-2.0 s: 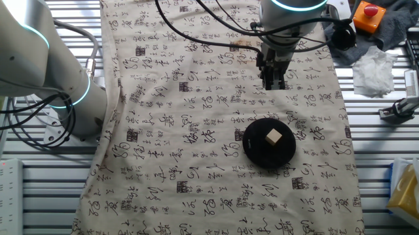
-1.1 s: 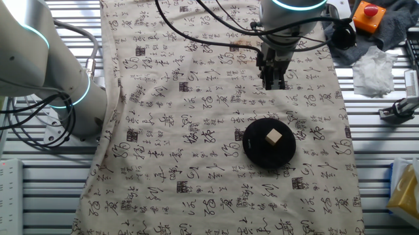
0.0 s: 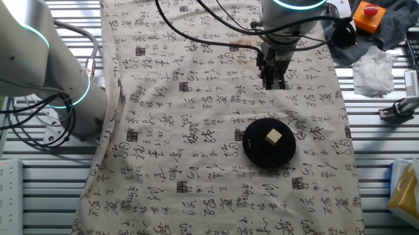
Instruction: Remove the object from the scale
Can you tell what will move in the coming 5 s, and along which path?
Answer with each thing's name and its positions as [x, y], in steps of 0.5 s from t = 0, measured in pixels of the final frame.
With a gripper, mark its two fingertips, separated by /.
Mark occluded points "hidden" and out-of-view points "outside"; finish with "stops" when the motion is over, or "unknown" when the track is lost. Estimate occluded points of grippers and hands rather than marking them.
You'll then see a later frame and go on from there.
gripper: [266, 85]/[266, 85] [266, 85]/[266, 85] [266, 85]/[266, 85] [266, 85]/[266, 85] [266, 85]/[266, 85] [267, 85]/[267, 85] [277, 84]/[277, 84] [283, 90]/[283, 90] [289, 104]/[289, 104] [290, 115]/[290, 115] [289, 119]/[289, 119]

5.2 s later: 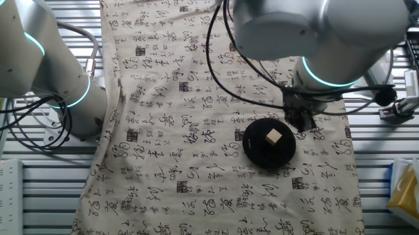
gripper: [288, 120]/[288, 120] [284, 130]/[285, 130] [278, 132]/[281, 138] [273, 127]/[279, 138] [270, 120]/[282, 144] [270, 120]/[282, 145] [271, 119]/[283, 145] [269, 119]/[285, 143] [263, 123]/[280, 144] [261, 124]/[277, 146] [265, 127]/[276, 144]

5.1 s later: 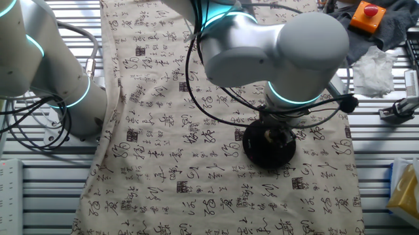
small wooden block: [272, 135] [277, 119] [281, 103] [283, 84] [283, 77] [283, 72] [283, 72] [282, 72] [279, 67] [270, 46] [266, 37]
gripper: [268, 130]/[275, 141] [274, 129]/[279, 136] [280, 106]/[283, 114] [281, 81]/[283, 89] [280, 69]/[282, 76] [280, 68]/[282, 76] [279, 69]/[282, 76] [279, 69]/[283, 76] [276, 65]/[280, 72] [266, 42]/[269, 49] [261, 25]/[263, 32]

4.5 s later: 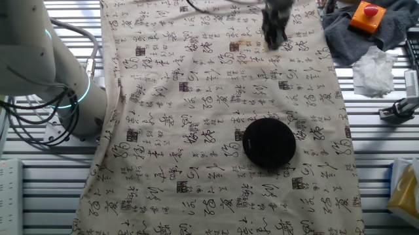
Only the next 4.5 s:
small wooden block: [270, 46] [266, 37] [263, 31] [263, 33] [263, 35] stops
gripper: [266, 42]/[269, 49] [261, 25]/[263, 32] [261, 29]/[263, 35] [262, 31]/[263, 37] [261, 32]/[263, 39] [261, 31]/[263, 40] [261, 24]/[266, 41] [263, 26]/[266, 40] [264, 33]/[264, 35] [264, 33]/[264, 33]

